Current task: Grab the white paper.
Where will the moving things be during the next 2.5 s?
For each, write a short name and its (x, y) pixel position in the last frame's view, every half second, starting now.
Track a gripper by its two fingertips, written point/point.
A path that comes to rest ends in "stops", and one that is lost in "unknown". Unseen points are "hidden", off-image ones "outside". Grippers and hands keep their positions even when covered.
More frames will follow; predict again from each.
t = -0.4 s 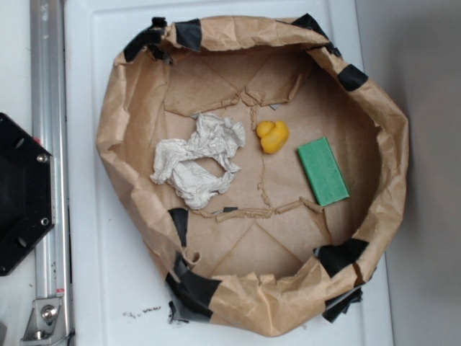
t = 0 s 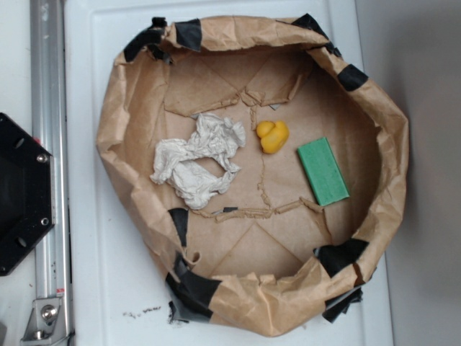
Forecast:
robot's right gripper: outside (165, 119)/(179, 216) (190, 110)/(200, 184) (191, 112)/(200, 186) (177, 164)/(173, 217) (202, 143)/(202, 174)

